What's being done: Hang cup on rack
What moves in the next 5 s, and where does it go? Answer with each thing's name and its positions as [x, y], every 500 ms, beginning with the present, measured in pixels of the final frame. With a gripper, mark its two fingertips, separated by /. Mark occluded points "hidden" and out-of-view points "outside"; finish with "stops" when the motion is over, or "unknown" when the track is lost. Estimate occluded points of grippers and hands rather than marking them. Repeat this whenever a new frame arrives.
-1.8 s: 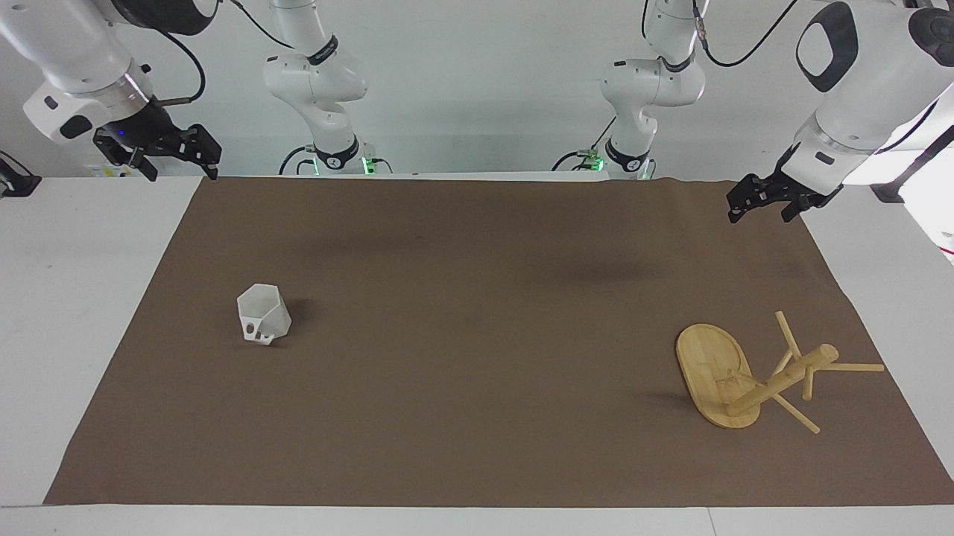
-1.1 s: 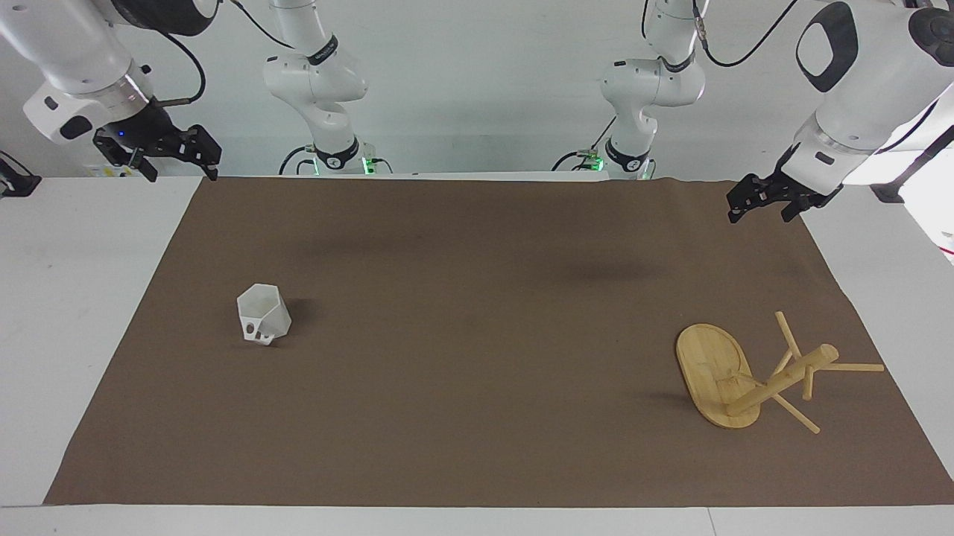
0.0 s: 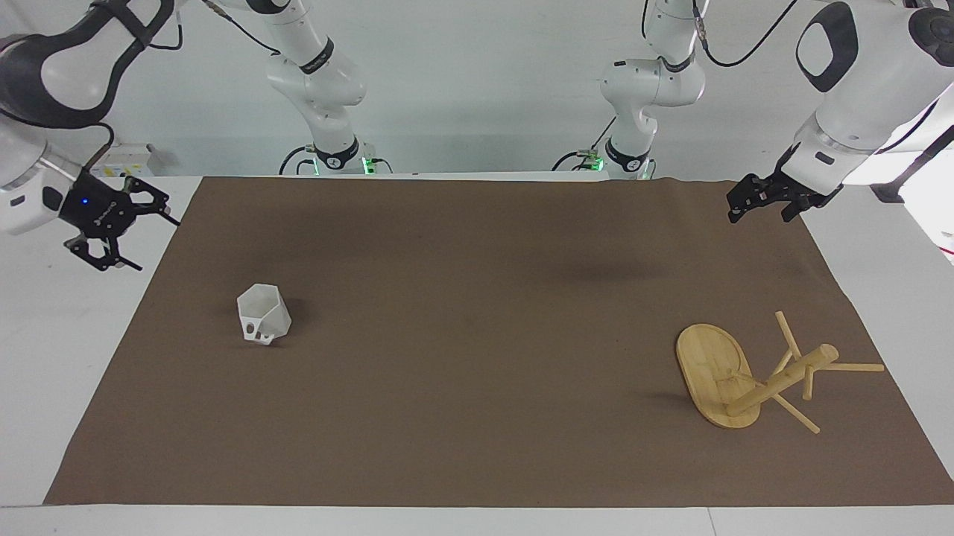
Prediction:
white hexagonal cup: [264, 314] [264, 314] [264, 314] [264, 314] [264, 314] [263, 314] [262, 315] [266, 312] [275, 308] [321, 308] [397, 328]
robot's right gripper: [140, 267]/[175, 226] [173, 301]/[194, 257] [195, 323]/[212, 283] [220, 332]/[234, 294] [247, 335]/[258, 297] [259, 339]/[268, 302] [266, 339]/[275, 302] [276, 334]/[283, 299] [289, 329]/[294, 301] [337, 330]/[339, 299] [412, 352]/[417, 317]

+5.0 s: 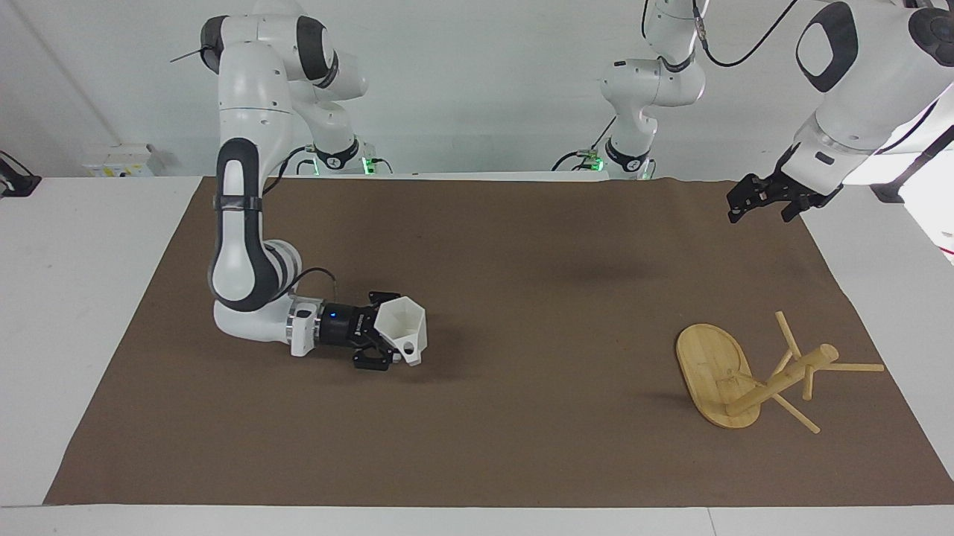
white hexagonal cup: [401, 329] [479, 327] [535, 289] [526, 272] [523, 269] [523, 270] [523, 270] [522, 271] [521, 276] [560, 314] [634, 353]
robot's left gripper: [737, 217]/[787, 215] [687, 233]/[736, 226] [595, 256]/[642, 247] [566, 273]/[608, 258] [528, 257]/[566, 238] [529, 261]/[556, 244] [535, 261]/[549, 253] [541, 258]/[542, 257] [540, 260]/[541, 259] [567, 291]/[568, 290] [647, 339]/[647, 338]
robot's right gripper: [416, 353]/[422, 318] [489, 354]/[497, 320] [542, 312]/[548, 282] [532, 292]/[540, 265] [531, 291]/[538, 264] [531, 291]/[538, 264] [530, 291]/[538, 265] [529, 293]/[537, 265] [517, 300]/[530, 266] [448, 320]/[462, 285] [339, 313]/[351, 271]

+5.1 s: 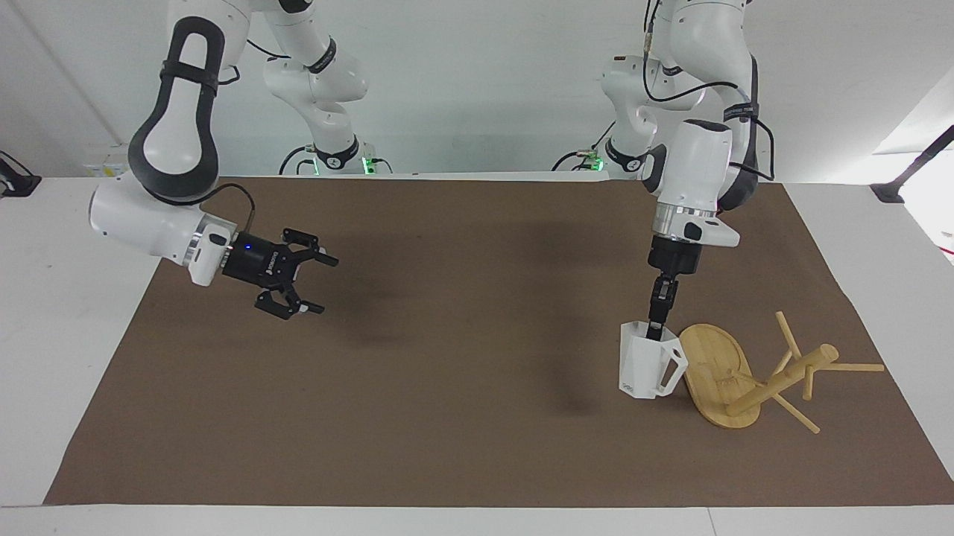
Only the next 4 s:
white hexagonal cup: [650, 360] [680, 356] [696, 354] [699, 356] [704, 362] [716, 367] [728, 377] [732, 383] [732, 388]
robot's left gripper: [655, 339]/[655, 338] [693, 333]/[693, 333] [702, 334]/[702, 333] [703, 334]/[704, 334] [711, 341]/[711, 341] [720, 343]/[721, 343] [737, 343]/[737, 342] [732, 338]/[739, 317] [746, 282]/[772, 260]
robot's right gripper: [325, 309]/[338, 266] [279, 283]/[303, 240] [200, 239]/[246, 207] [172, 172]/[228, 160] [168, 162]/[222, 161] [162, 169]/[213, 173] [171, 181]/[222, 184] stops

